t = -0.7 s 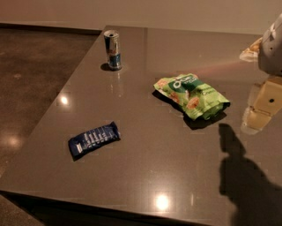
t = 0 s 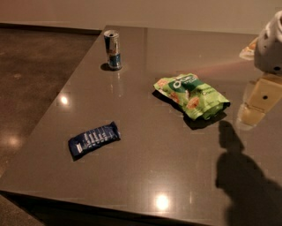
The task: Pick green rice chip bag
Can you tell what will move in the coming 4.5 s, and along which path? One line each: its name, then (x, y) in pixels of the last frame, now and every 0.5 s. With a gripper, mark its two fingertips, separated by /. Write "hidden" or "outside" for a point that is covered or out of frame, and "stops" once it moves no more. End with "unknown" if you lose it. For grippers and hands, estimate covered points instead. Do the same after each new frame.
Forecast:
green rice chip bag: (193, 96) (193, 96) (193, 96) (193, 96) (193, 96) (193, 96) (192, 94) (189, 88) (182, 77) (178, 71)
robot gripper: (243, 127)/(241, 56) (224, 119)/(230, 66) (205, 111)/(218, 76) (191, 107)/(209, 85) (185, 110)/(206, 91) (187, 107)/(205, 93) (189, 101)/(200, 92) (188, 91)/(193, 87) (182, 76)/(187, 73) (179, 70)/(184, 67)

